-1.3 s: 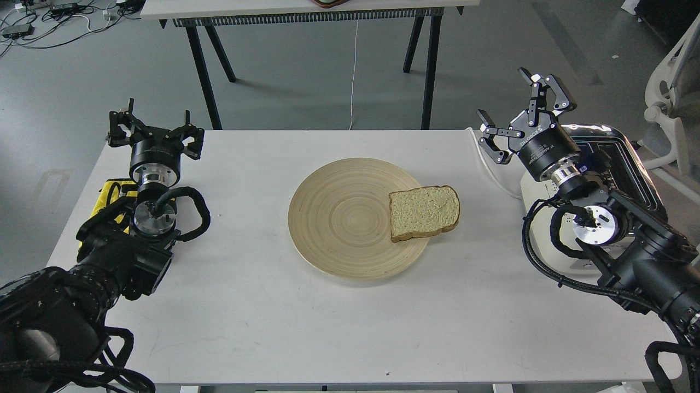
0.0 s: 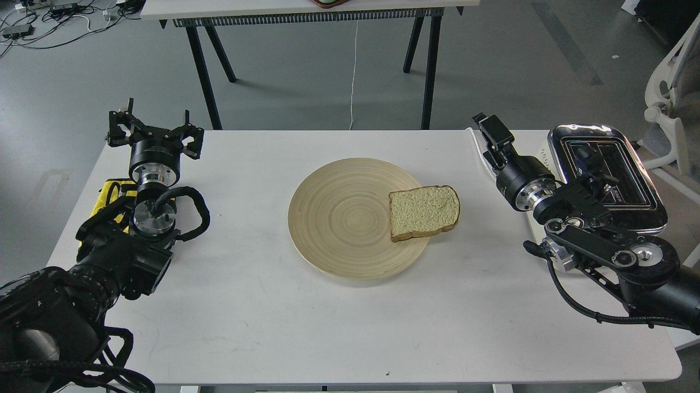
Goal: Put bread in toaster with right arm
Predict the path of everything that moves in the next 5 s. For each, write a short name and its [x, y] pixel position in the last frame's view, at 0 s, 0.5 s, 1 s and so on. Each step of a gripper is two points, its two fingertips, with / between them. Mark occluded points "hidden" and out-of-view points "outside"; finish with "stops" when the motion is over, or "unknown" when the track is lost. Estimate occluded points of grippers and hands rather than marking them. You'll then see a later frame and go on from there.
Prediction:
slice of bread: [424, 212] [424, 212] [423, 211] [425, 202] [444, 154] [573, 108] [651, 108] [640, 150] [626, 154] [607, 162] [597, 171]
robot's right gripper: [476, 128]/[489, 159] [459, 178]/[475, 204] [436, 199]/[443, 209] [438, 197]/[442, 202] [460, 141]/[462, 145] [595, 43]/[598, 48] [679, 82]/[684, 85] [654, 131]/[660, 132] [640, 130]/[645, 132] [612, 141]/[619, 143] [574, 151]/[609, 164]

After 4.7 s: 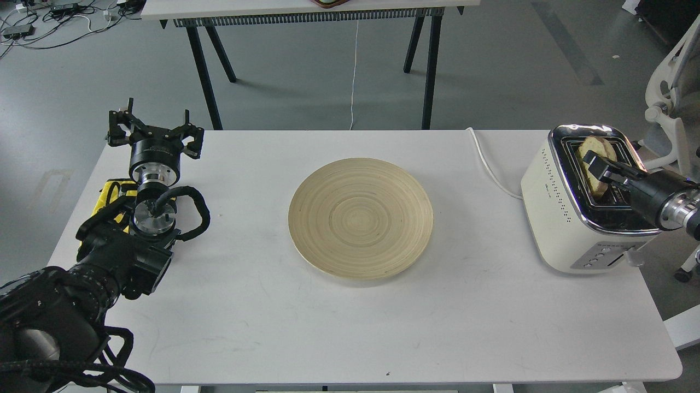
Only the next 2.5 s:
robot's right gripper: [583, 155]/[609, 163] [589, 125]/[624, 140] [597, 12]/[595, 58] [499, 72]/[472, 115] [498, 104]/[466, 141] unknown

